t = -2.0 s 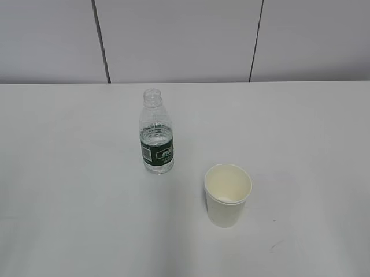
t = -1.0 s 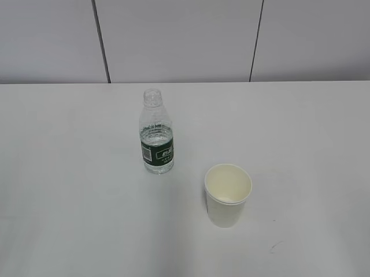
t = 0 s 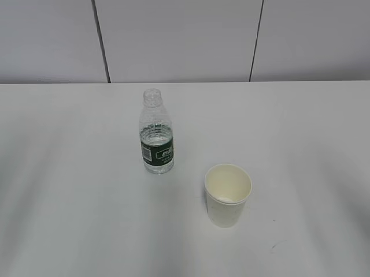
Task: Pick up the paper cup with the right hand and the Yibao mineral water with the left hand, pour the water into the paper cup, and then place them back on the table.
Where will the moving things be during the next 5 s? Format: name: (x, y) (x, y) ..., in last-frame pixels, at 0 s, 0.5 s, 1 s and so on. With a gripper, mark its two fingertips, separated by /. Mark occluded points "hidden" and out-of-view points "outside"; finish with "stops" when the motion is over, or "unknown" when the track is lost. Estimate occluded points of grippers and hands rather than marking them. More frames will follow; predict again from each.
robot's left gripper: outside outside outside/(21, 134) (5, 136)/(25, 160) outside/(24, 127) outside/(21, 121) outside/(19, 117) (1, 105)/(28, 113) (34, 109)/(58, 116) (64, 138)/(85, 145) (96, 141)/(114, 153)

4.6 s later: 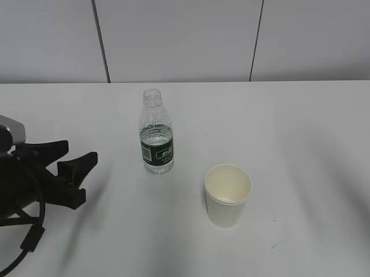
robot's left gripper: (73, 147)/(93, 156) (109, 145)/(126, 157) (133, 141)/(148, 153) (142, 147)/(156, 160) (142, 145)/(156, 157) stops
robot's right gripper: outside outside outside outside (369, 111)/outside (369, 111)/outside (369, 111)/outside outside outside outside outside

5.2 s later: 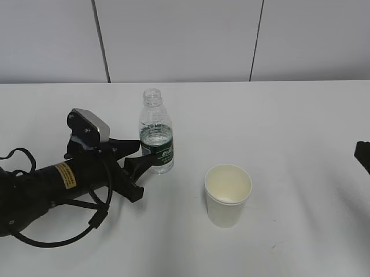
robot's left gripper: (143, 147)/(154, 156) (143, 147)/(154, 156) (144, 147)/(154, 156) (144, 147)/(154, 156) (140, 144)/(157, 159) (139, 143)/(159, 160) (139, 143)/(159, 160) (139, 147)/(159, 164) (139, 147)/(159, 163) (139, 145)/(159, 162) (149, 148)/(168, 164)
robot's right gripper: (360, 146)/outside (321, 139)/(357, 122) (294, 173)/(324, 153) (279, 205)/(303, 180) (269, 249)/(289, 220) (251, 233)/(271, 201) (239, 230)/(255, 199) (230, 226)/(244, 195) (223, 224)/(234, 192) (219, 222)/(228, 190) (219, 218)/(227, 191)

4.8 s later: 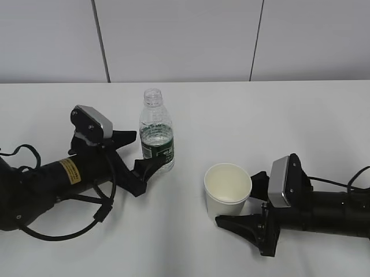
clear water bottle with green label: (157, 134) (157, 134) (156, 133) (152, 128) (147, 108) (145, 83) (149, 76) (151, 72) (152, 69) (153, 70) (155, 72)
white paper cup: (227, 193) (226, 193) (226, 191) (227, 186) (221, 167) (208, 144) (196, 143) (193, 143) stops
robot's left gripper: (142, 139)/(162, 155) (156, 139)/(176, 155) (160, 141)/(178, 156) (162, 143)/(175, 153) (145, 109)/(160, 119) (147, 83)/(161, 97) (149, 76)/(161, 94) (149, 61)/(159, 81) (144, 47)/(152, 66) (143, 46)/(150, 65) (143, 45)/(148, 64)
robot's right gripper: (219, 219)/(227, 191) (219, 218)/(227, 191) (219, 218)/(227, 191) (220, 214)/(227, 191) (215, 178)/(224, 159) (198, 165)/(204, 146) (192, 160)/(198, 143) (190, 163)/(195, 146) stops

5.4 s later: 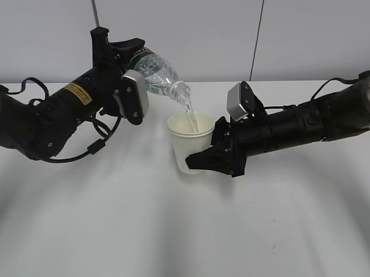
clear water bottle with green label: (155, 72) (155, 72) (155, 71) (155, 71) (156, 72) (157, 73) (156, 72) (148, 70) (129, 72) (126, 85) (150, 122)
white paper cup: (191, 142) (191, 142) (191, 143) (191, 145) (191, 146) (191, 146) (191, 146) (190, 141) (193, 121) (203, 102) (214, 101)
robot's left gripper: (143, 44)/(147, 63) (143, 44)/(147, 62) (143, 43)/(147, 61) (143, 43)/(147, 61) (144, 43)/(147, 61) (145, 43)/(148, 61) (145, 43)/(148, 61) (137, 50)/(143, 68) (124, 65)/(140, 78) (139, 99)/(153, 106) (160, 134)/(171, 144)
robot's right gripper: (190, 161)/(193, 144) (190, 162)/(193, 144) (191, 163)/(193, 145) (190, 166)/(192, 148) (190, 166)/(192, 148) (191, 166)/(192, 148) (191, 167)/(192, 149) (190, 160)/(192, 141) (187, 145)/(191, 126) (199, 111)/(211, 96) (206, 116)/(219, 104)

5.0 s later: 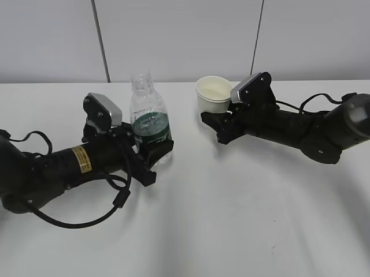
clear water bottle with green label: (150, 122) (151, 137) (150, 141) (149, 143) stops
white paper cup: (214, 101) (217, 111) (215, 118) stops
robot's left gripper: (160, 134)/(171, 144) (160, 148)/(170, 157) (157, 148)/(170, 162) (139, 160)/(156, 176) (74, 151)/(97, 161) (12, 144)/(39, 149) outside/(25, 136) outside outside outside outside
robot's right gripper: (206, 116)/(219, 104) (208, 125)/(222, 114) (204, 133)/(222, 119) (211, 135)/(231, 120) (267, 125)/(289, 116) (323, 121)/(348, 120) (339, 99)/(365, 100) (330, 94)/(353, 100) (327, 91)/(350, 96) (327, 89)/(349, 94) (327, 84)/(350, 88)

